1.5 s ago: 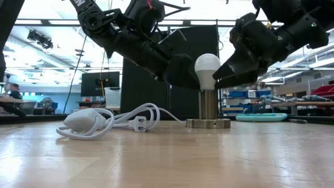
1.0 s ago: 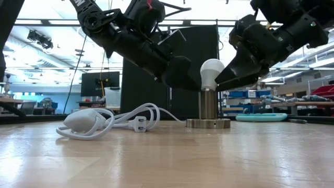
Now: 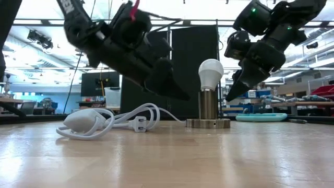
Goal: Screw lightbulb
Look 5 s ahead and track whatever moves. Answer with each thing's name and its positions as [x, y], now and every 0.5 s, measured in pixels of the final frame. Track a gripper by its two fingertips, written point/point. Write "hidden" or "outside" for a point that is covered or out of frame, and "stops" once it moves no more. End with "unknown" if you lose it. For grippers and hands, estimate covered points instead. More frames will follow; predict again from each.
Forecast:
white light bulb: [210, 74] [215, 73] [220, 72] [250, 85] [296, 109] [312, 114] [313, 114] [305, 106] [233, 49] [218, 34] [212, 27]
robot's left gripper: [184, 97]/[190, 98] [199, 103]/[206, 104] [205, 105]/[210, 106] [207, 101]/[212, 102] [200, 109]/[206, 110] [199, 110]/[207, 111] [199, 109]/[207, 111] [200, 95]/[207, 97] [200, 81]/[208, 81] [212, 57]/[217, 51] [211, 52]/[217, 46]
robot's right gripper: [231, 95]/[226, 99] [231, 89]/[225, 94] [231, 89]/[225, 94] [225, 78]/[219, 84] [228, 91]/[223, 95] [287, 88]/[276, 95] [305, 130]/[292, 127] [290, 120]/[284, 118] [216, 40]/[215, 48] [209, 13]/[208, 23] [205, 11]/[203, 21]

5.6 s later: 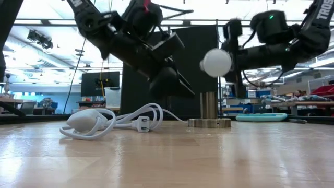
white light bulb: [216, 63] [218, 61] [215, 52] [215, 50] [215, 48] [214, 45] [213, 44] [214, 42] [213, 43] [214, 46] [209, 67]
robot's left gripper: [190, 87]/[193, 95] [193, 73]/[195, 85] [198, 44]/[201, 59] [203, 40]/[205, 55] [204, 43]/[205, 60] [208, 39]/[209, 57] [208, 40]/[209, 58] [208, 39]/[210, 55] [204, 44]/[210, 54] [205, 48]/[211, 54] [201, 68]/[206, 72]
robot's right gripper: [200, 60]/[202, 72] [200, 62]/[205, 72] [198, 57]/[204, 67] [197, 56]/[203, 66] [195, 53]/[201, 63] [194, 51]/[200, 62] [193, 51]/[199, 63] [191, 46]/[197, 62] [193, 45]/[198, 62] [198, 46]/[200, 62] [208, 24]/[207, 42]

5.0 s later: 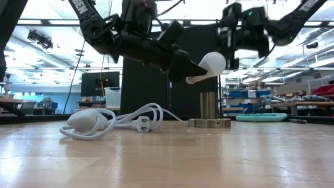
white light bulb: [209, 67] [210, 62] [211, 56] [212, 54] [213, 51] [211, 50] [210, 54] [209, 59] [208, 64] stops
robot's left gripper: [201, 68]/[206, 72] [206, 58]/[212, 56] [203, 61]/[209, 57] [204, 60]/[210, 55] [205, 58]/[210, 53] [205, 58]/[210, 53] [203, 66]/[208, 62] [209, 69]/[214, 66] [211, 71]/[217, 68] [211, 80]/[217, 78] [212, 76]/[217, 73]
robot's right gripper: [208, 24]/[207, 42] [230, 30]/[232, 46] [233, 41]/[238, 58] [244, 53]/[246, 66] [234, 62]/[238, 73] [226, 65]/[225, 70] [233, 68]/[231, 73] [227, 66]/[225, 75] [223, 63]/[221, 72] [222, 63]/[220, 72] [217, 62]/[215, 71]

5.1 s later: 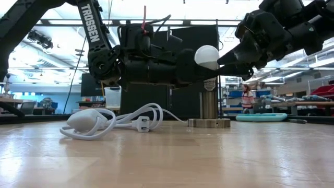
white light bulb: [208, 66] [205, 70] [203, 73] [206, 70] [209, 72] [208, 72] [208, 72] [208, 72] [209, 72] [207, 72] [202, 73]
robot's left gripper: [211, 77]/[217, 74] [208, 84]/[213, 82] [207, 87]/[213, 86] [211, 89]/[216, 88] [216, 87]/[221, 87] [214, 88]/[220, 87] [212, 82]/[217, 81] [211, 83]/[217, 82] [210, 88]/[214, 87] [202, 93]/[206, 92] [198, 93]/[202, 93]
robot's right gripper: [217, 62]/[215, 72] [218, 68]/[216, 78] [218, 69]/[216, 79] [218, 70]/[216, 80] [221, 74]/[219, 83] [221, 73]/[219, 83] [222, 73]/[220, 83] [222, 72]/[219, 83] [231, 74]/[228, 83] [235, 57]/[231, 63] [220, 53]/[215, 56]

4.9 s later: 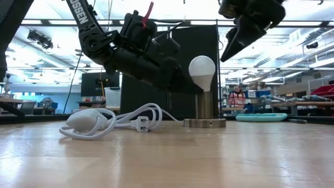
brushed metal lamp base: [205, 113] [203, 113] [204, 113] [204, 113] [203, 113] [203, 113] [201, 113] [198, 113] [197, 113] [199, 113] [200, 113]
robot's left gripper: [198, 92]/[202, 92] [197, 92]/[202, 93] [197, 90]/[203, 91] [192, 99]/[198, 102] [198, 104]/[203, 107] [198, 103]/[203, 105] [197, 101]/[202, 103] [197, 102]/[203, 104] [200, 108]/[205, 111] [201, 109]/[205, 110] [203, 109]/[207, 110]
robot's right gripper: [226, 56]/[221, 60] [210, 45]/[202, 48] [211, 36]/[204, 39] [205, 51]/[197, 51] [204, 49]/[197, 51] [199, 54]/[193, 56] [197, 62]/[192, 61] [196, 61]/[191, 61] [198, 61]/[193, 61] [200, 62]/[194, 62] [205, 66]/[197, 64]

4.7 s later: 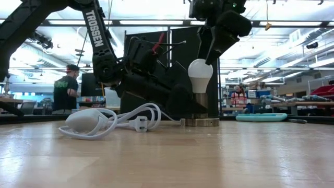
brushed metal lamp base: [200, 113] [200, 113] [200, 113] [200, 113] [200, 113] [200, 113] [200, 113] [200, 113] [200, 113] [195, 113] [191, 112]
robot's left gripper: [203, 109]/[207, 110] [203, 109]/[207, 111] [203, 110]/[207, 111] [202, 111]/[207, 112] [202, 111]/[207, 112] [202, 111]/[207, 112] [202, 111]/[207, 113] [202, 111]/[207, 113] [200, 112]/[206, 113] [192, 110]/[200, 111] [189, 107]/[198, 109]
robot's right gripper: [207, 64]/[198, 62] [203, 74]/[194, 70] [199, 85]/[192, 80] [201, 87]/[197, 85] [197, 85]/[194, 84] [196, 85]/[193, 84] [196, 86]/[194, 87] [197, 85]/[195, 87] [198, 86]/[199, 87] [191, 84]/[198, 86] [187, 83]/[195, 85]

